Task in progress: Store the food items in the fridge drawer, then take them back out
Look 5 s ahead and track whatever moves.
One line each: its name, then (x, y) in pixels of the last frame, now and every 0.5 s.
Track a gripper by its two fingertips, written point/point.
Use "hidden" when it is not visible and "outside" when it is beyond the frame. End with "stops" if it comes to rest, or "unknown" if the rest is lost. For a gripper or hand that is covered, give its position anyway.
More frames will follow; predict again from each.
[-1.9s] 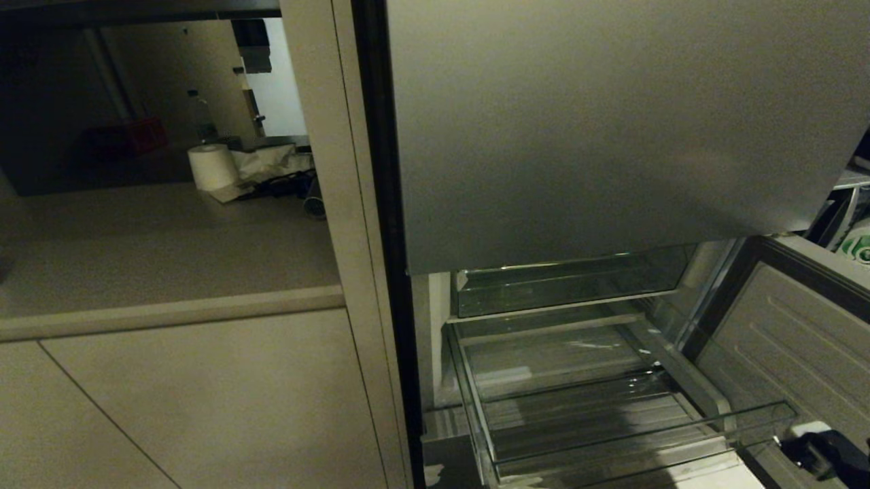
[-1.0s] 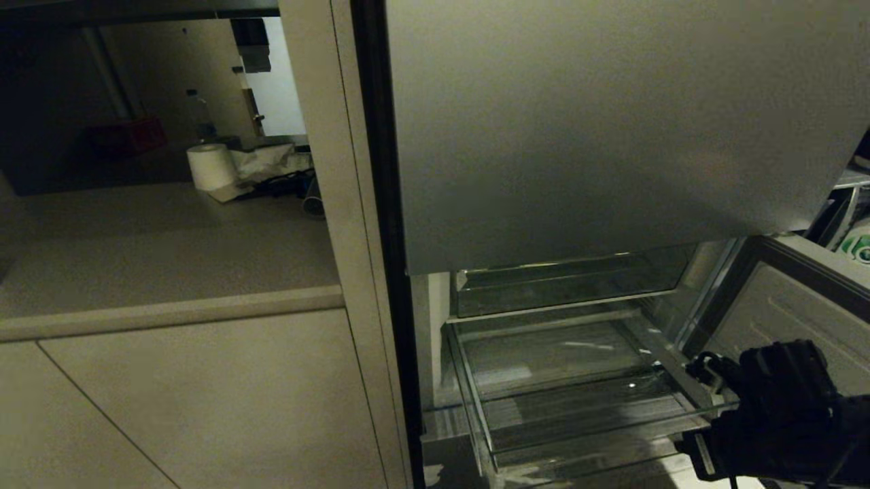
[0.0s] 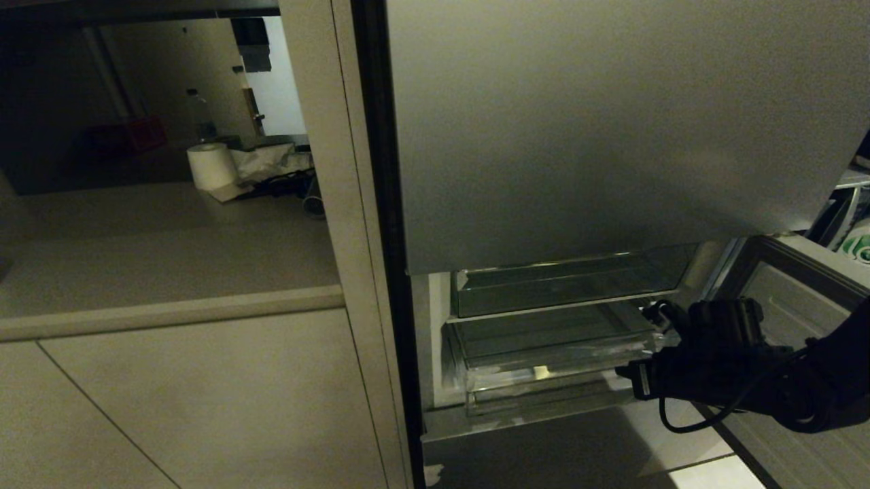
clear plastic fridge drawer: (563, 352) (560, 344) (557, 337) (556, 334) (556, 334) (556, 334) (553, 328) (550, 321) (542, 296) (536, 271) (536, 267)
silver fridge door with white lining: (816, 383) (816, 383) (816, 383) (816, 383) (816, 383) (816, 383) (812, 379) (807, 373) (791, 350) (772, 327) (770, 324)
robot's right gripper: (620, 368)/(621, 368) (607, 351)/(608, 351) (603, 337)/(603, 337) (652, 351)/(653, 351) (836, 414)/(838, 414) outside outside stops

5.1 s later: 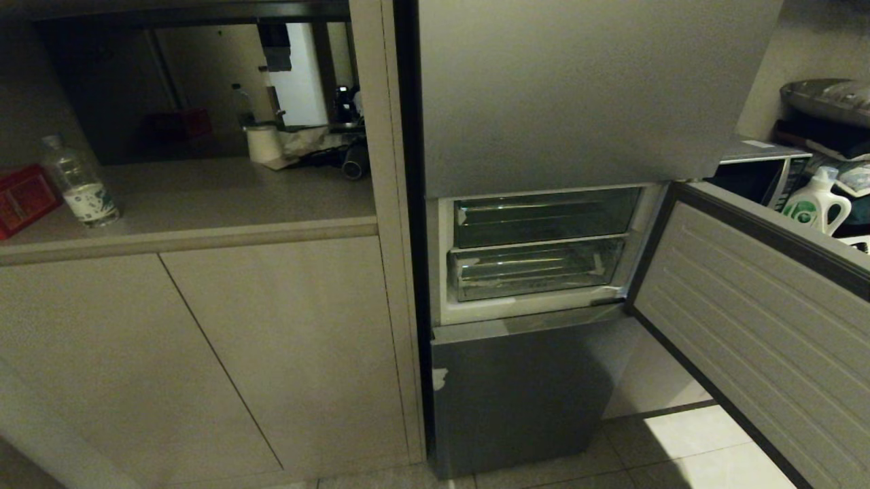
silver fridge door with white lining: (769, 323) (769, 323) (769, 323) (769, 324) (767, 328) (765, 333) (763, 336) (763, 336) (758, 340) (725, 336) (665, 319)
robot's right gripper: outside outside outside outside outside outside outside outside outside (864, 396)/(865, 397) (710, 381)/(711, 382)

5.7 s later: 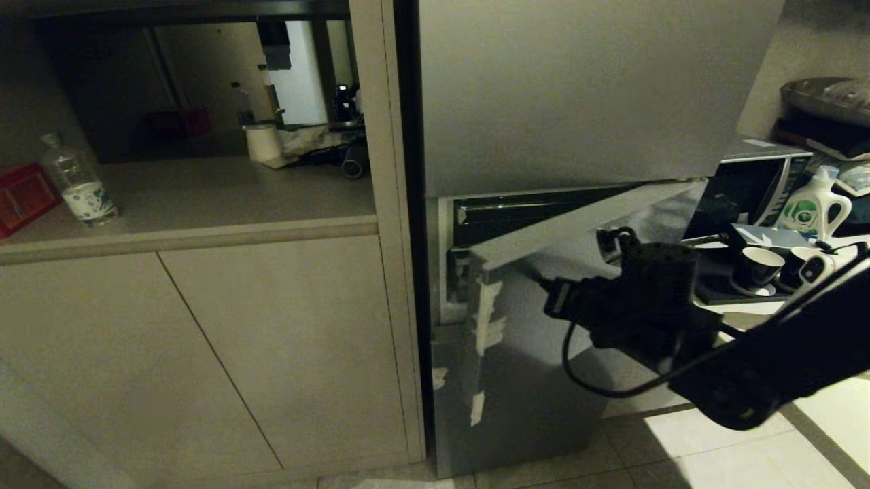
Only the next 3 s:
silver fridge door with white lining: (585, 296) (569, 276) (563, 265) stops
robot's right gripper: (547, 279)/(548, 279) (524, 251)/(526, 251) (506, 222)/(507, 222) (515, 235)/(516, 236) (717, 220)/(719, 221) outside outside

